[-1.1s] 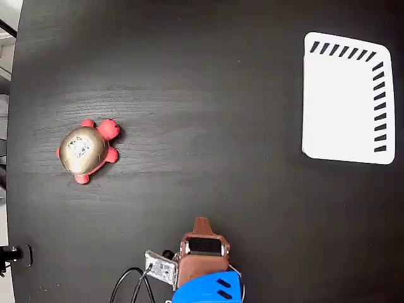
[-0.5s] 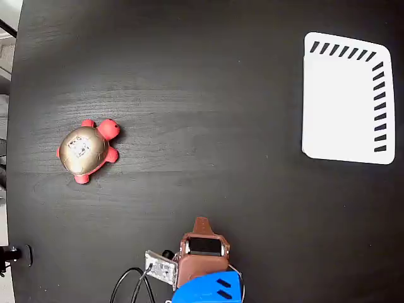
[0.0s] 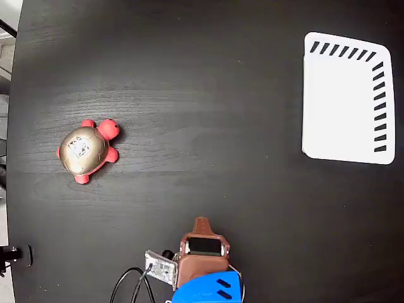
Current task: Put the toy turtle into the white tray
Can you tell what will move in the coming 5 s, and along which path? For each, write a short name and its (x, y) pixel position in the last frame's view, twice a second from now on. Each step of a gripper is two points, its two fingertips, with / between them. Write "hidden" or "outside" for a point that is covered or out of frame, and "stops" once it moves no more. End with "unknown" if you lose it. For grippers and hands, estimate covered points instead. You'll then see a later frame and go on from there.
red toy turtle with gold shell: (88, 150) (88, 150) (88, 150) (88, 150) (88, 150) (88, 150) (88, 150) (88, 150) (90, 151) (98, 153) (130, 139)
brown robot gripper: (201, 218)/(202, 222) (184, 212)/(185, 216) (148, 193)/(155, 204) (107, 167)/(127, 192) (66, 140)/(99, 181) (67, 136)/(101, 178) (68, 133)/(104, 176) (72, 131)/(104, 171) (78, 134)/(100, 169) (86, 135)/(106, 171) (118, 120)/(133, 160)

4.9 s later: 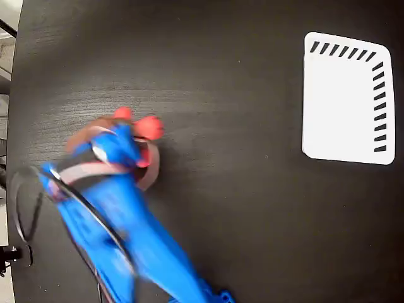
red toy turtle with gold shell: (114, 142) (231, 117) (308, 96) (345, 92) (348, 100) (346, 91) stops
brown robot gripper: (101, 124)/(119, 163) (231, 95)/(224, 140) (319, 78)/(296, 116) (358, 78)/(332, 113) (366, 88)/(338, 120) (378, 82)/(338, 126) (370, 83)/(334, 120) (327, 55)/(305, 97) (240, 100)/(233, 122) (204, 161)/(203, 169) (198, 192)/(199, 197)

